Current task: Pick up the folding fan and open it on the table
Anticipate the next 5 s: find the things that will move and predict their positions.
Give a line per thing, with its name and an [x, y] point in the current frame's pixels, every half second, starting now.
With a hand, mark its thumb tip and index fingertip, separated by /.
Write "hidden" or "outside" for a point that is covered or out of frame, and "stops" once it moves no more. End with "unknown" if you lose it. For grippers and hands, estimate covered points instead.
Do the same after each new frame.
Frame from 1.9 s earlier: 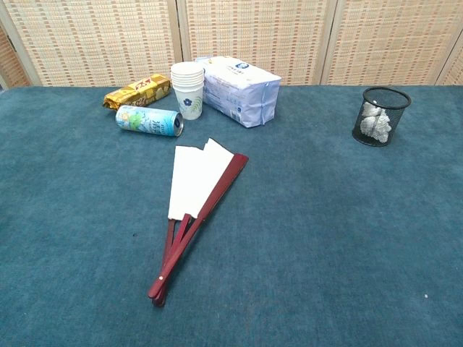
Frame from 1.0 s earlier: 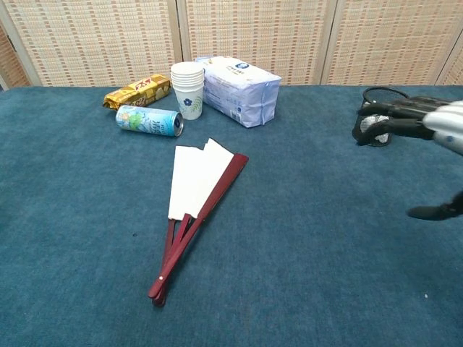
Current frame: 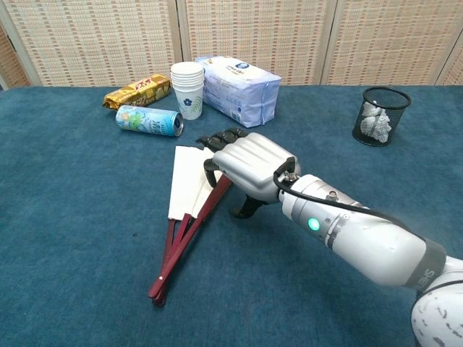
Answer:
folding fan with dark red ribs: [194, 201] [194, 201] [187, 197] [187, 198] [184, 197] [183, 185] [165, 145] [145, 87] [113, 67] [83, 67] [61, 74]
right robot hand: [231, 213]/[214, 186] [218, 207]/[211, 192] [208, 202]/[194, 182] [206, 206]/[191, 184] [202, 204]/[195, 191] [192, 179]/[188, 170] [178, 124]/[174, 114] [168, 55]/[166, 42] [127, 27]/[126, 12] [89, 27]/[91, 10] [65, 39]/[69, 21]
left robot hand: outside outside outside outside outside outside outside outside [32, 143]/[48, 109] [59, 131]/[62, 107] [83, 117]/[75, 106]

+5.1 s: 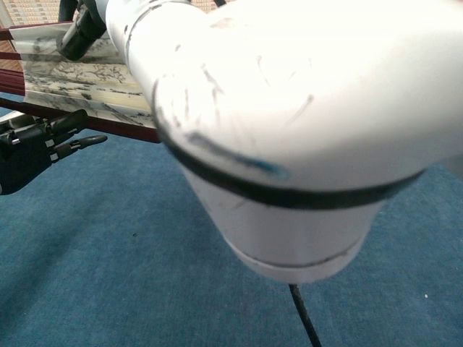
folding fan with dark red ribs: [58, 76] [51, 72] [69, 69] [109, 69] [119, 87] [119, 87] [119, 73] [125, 74] [168, 139] [204, 171] [216, 196]
right robot hand: [61, 42]/[65, 24] [55, 41]/[59, 24] [70, 19]/[78, 1] [128, 7]/[136, 0] [174, 12]/[178, 0] [185, 11]/[187, 0] [188, 10]/[188, 2] [199, 48]/[193, 31] [262, 144]/[255, 132] [314, 199]/[275, 146] [364, 259]/[300, 184]
left robot hand: [85, 114]/[76, 106] [73, 113]/[67, 102] [47, 107]/[42, 94] [10, 87]/[12, 78] outside outside outside outside outside outside outside

